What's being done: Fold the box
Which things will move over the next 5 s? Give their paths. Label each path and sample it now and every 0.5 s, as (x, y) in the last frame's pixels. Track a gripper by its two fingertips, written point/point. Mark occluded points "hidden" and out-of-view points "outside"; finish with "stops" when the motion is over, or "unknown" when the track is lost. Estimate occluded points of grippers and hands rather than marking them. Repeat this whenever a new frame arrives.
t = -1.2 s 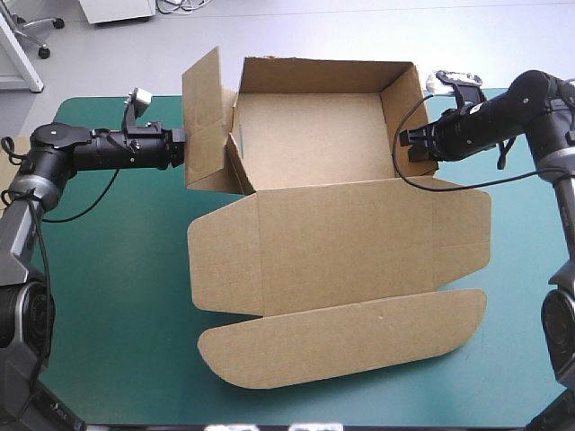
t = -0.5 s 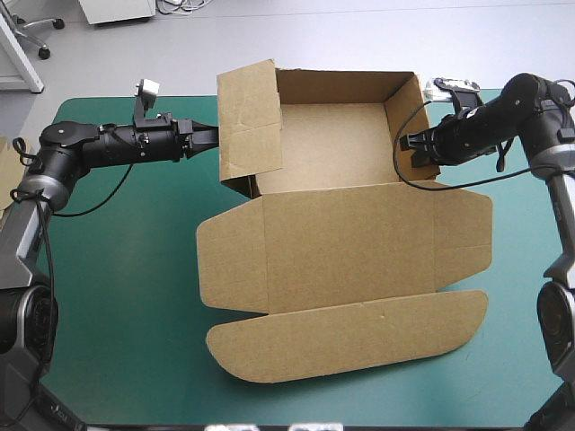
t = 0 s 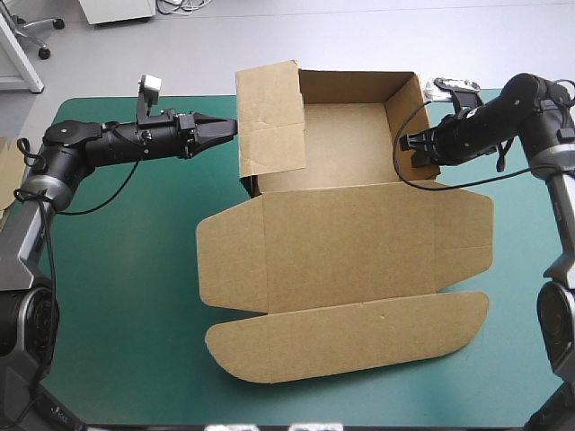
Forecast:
brown cardboard box: (339, 227) (328, 239) (334, 244) (316, 246) (295, 233) (291, 229) (291, 232) (291, 256) (283, 274) (280, 280) (281, 279)
left gripper: (238, 124)/(238, 130) (241, 122)/(241, 128) (263, 147)/(262, 152) (249, 158)/(247, 162) (227, 158)/(225, 161) (218, 154)/(215, 157) (215, 157)/(212, 160) (220, 177)/(215, 178) (216, 193)/(211, 194) (214, 201)/(209, 202) (216, 204)/(208, 204)
right gripper: (411, 159)/(414, 163) (397, 166)/(401, 170) (395, 171)/(399, 174) (378, 172)/(381, 175) (366, 166)/(370, 169) (364, 166)/(368, 168) (363, 171)/(368, 173) (361, 190)/(366, 191) (352, 204)/(357, 205) (346, 209)/(352, 210) (344, 209)/(351, 210)

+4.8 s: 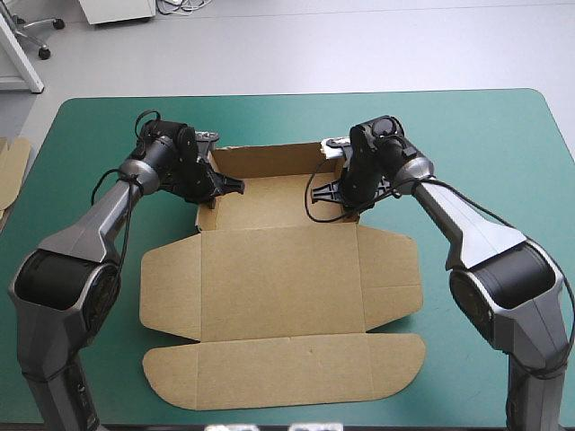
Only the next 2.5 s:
brown cardboard box: (280, 279) (282, 278) (283, 277) (291, 275) (293, 267) (292, 261)
left gripper: (215, 204)/(209, 205) (219, 205)/(204, 203) (224, 207)/(197, 202) (230, 205)/(193, 200) (231, 192)/(193, 187) (233, 180)/(193, 175)
right gripper: (345, 209)/(350, 210) (342, 210)/(354, 210) (339, 211)/(359, 210) (333, 202)/(364, 197) (333, 188)/(367, 181) (334, 181)/(368, 174)

